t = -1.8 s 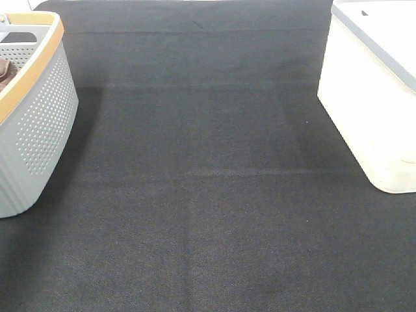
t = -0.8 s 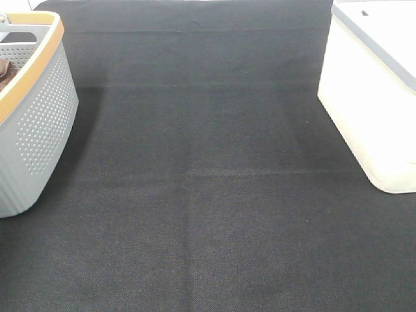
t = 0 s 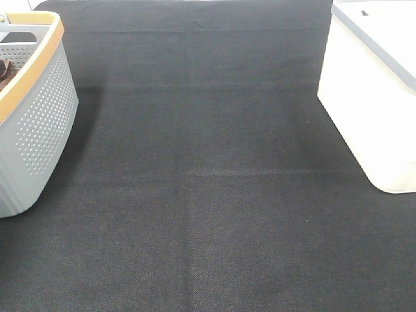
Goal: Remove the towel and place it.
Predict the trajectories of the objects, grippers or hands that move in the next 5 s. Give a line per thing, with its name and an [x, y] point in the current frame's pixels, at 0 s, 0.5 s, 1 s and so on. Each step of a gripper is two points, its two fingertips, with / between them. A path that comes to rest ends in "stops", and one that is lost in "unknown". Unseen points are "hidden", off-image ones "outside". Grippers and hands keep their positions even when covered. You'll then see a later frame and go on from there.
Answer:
brown towel: [5, 74] [5, 74] [5, 74] [5, 72] [9, 53] [13, 41] [27, 33] [63, 29] [133, 41] [196, 54] [220, 62]

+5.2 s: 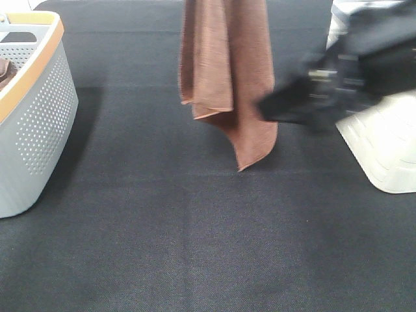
brown towel: [230, 65] [228, 62] [227, 59] [232, 58] [239, 62] [236, 64] [232, 65] [225, 65] [219, 65] [212, 65] [210, 60]
right gripper: [257, 105]/[265, 117] [224, 77]/[230, 89] [193, 56]/[199, 67] [185, 71]/[192, 83] [186, 60]/[193, 72] [189, 52]/[196, 64] [188, 61]/[194, 72] [194, 68]/[199, 78] [205, 68]/[209, 77] [216, 68]/[220, 77] [268, 32]/[273, 40]

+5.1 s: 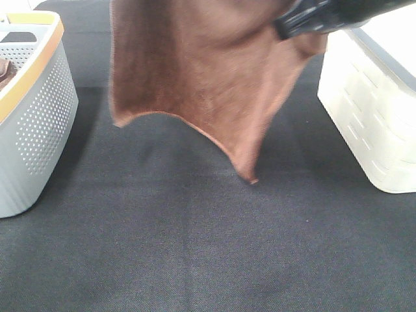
brown towel: [209, 60] [209, 49] [208, 39] [212, 56] [217, 77] [220, 98] [220, 112] [217, 129] [213, 145] [210, 155] [206, 165]
left gripper: outside outside outside outside outside [127, 91]/[133, 91] [118, 131]/[123, 131] [114, 167]/[119, 167] [98, 173]/[111, 177] [74, 155]/[100, 166] [49, 137]/[90, 156]
right gripper: [276, 27]/[280, 35] outside outside outside outside [287, 97]/[292, 97] [281, 114]/[286, 114] [281, 142]/[286, 142] [286, 155]/[299, 155] [292, 145]/[320, 143] [298, 134]/[341, 131]

